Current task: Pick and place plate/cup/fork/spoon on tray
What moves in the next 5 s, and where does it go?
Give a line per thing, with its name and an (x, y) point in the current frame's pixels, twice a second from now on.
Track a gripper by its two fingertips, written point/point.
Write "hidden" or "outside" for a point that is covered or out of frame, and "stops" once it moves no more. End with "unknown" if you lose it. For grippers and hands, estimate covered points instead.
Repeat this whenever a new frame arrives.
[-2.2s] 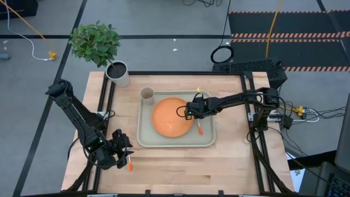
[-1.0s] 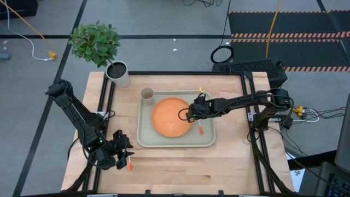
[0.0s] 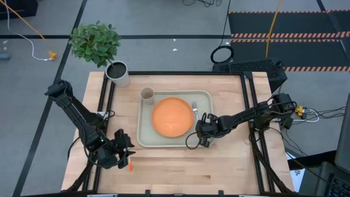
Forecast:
spoon with orange handle: (128, 154) (128, 154) (128, 154) (128, 154) (128, 154) (128, 154) (128, 154) (128, 154) (130, 152) (134, 149) (139, 145)
robot's left gripper: (135, 147)/(135, 152) (138, 146)/(139, 151) (139, 146)/(139, 152) (139, 146)/(139, 152) (134, 159)/(132, 165) (127, 153)/(124, 158) (131, 153)/(127, 156) (131, 152)/(128, 154) (130, 152)/(130, 153) (136, 149)/(136, 149) (141, 144)/(141, 144)
robot's right gripper: (200, 132)/(200, 131) (196, 132)/(196, 132) (196, 132)/(196, 132) (195, 131)/(195, 131) (197, 133)/(197, 133) (197, 135)/(197, 135) (196, 135)/(196, 135) (196, 135)/(196, 135) (196, 133)/(196, 133) (189, 130)/(189, 130) (167, 139)/(167, 139)

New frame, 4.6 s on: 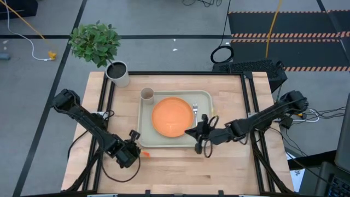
spoon with orange handle: (135, 149) (141, 144) (146, 139) (147, 138) (148, 137) (157, 137) (167, 137) (189, 137) (210, 128) (213, 119) (210, 119)
robot's left gripper: (137, 148)/(137, 148) (143, 143)/(142, 143) (148, 137)/(148, 138) (149, 136)/(148, 136) (149, 136)/(149, 136) (151, 137)/(151, 137) (153, 136)/(152, 138) (149, 133)/(149, 136) (152, 130)/(152, 133) stops
robot's right gripper: (185, 131)/(185, 131) (163, 141)/(164, 141) (158, 145)/(160, 137) (158, 145)/(160, 134) (158, 141)/(160, 133) (159, 139)/(160, 139) (165, 135)/(165, 135) (191, 138)/(191, 138) (216, 128)/(216, 128) (216, 120)/(216, 120) (211, 119)/(211, 119)

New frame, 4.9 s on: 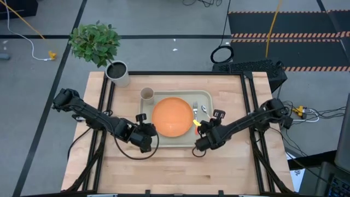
robot's right gripper: (211, 119)/(211, 119) (211, 117)/(211, 117) (210, 123)/(210, 122) (208, 128)/(209, 127) (212, 125)/(212, 125) (219, 122)/(219, 122) (217, 125)/(218, 123) (216, 128)/(220, 124) (218, 131)/(221, 126) (204, 127)/(208, 122) (193, 129)/(193, 129)

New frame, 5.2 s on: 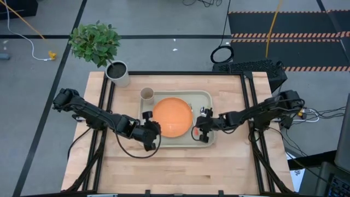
robot's right gripper: (195, 127)/(195, 127) (194, 129)/(194, 129) (193, 130)/(193, 130) (194, 127)/(194, 127) (196, 128)/(196, 128) (195, 127)/(195, 127) (198, 129)/(198, 129) (199, 132)/(199, 132) stops

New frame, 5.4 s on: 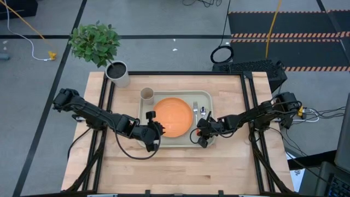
robot's left gripper: (165, 128)/(165, 131) (165, 128)/(165, 131) (165, 128)/(165, 131) (165, 128)/(165, 132) (165, 127)/(166, 131) (158, 119)/(158, 119) (148, 117)/(148, 118) (146, 117)/(146, 118) stops
robot's right gripper: (197, 134)/(197, 134) (197, 134)/(197, 134) (197, 133)/(197, 133) (196, 133)/(196, 133) (195, 129)/(195, 129) (200, 120)/(200, 120) (206, 123)/(206, 123) (208, 119)/(208, 119) (211, 116)/(211, 116) (213, 118)/(213, 118) (215, 122)/(215, 122)

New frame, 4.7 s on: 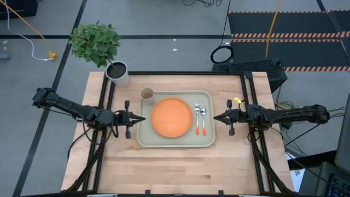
robot's left gripper: (145, 119)/(145, 119) (142, 119)/(142, 119) (138, 119)/(138, 119) (137, 119)/(137, 119) (135, 118)/(135, 118) (135, 120)/(135, 120) (135, 119)/(135, 119) (136, 116)/(136, 116) (137, 113)/(137, 114) stops
robot's right gripper: (214, 118)/(214, 118) (216, 124)/(216, 124) (218, 122)/(218, 122) stops

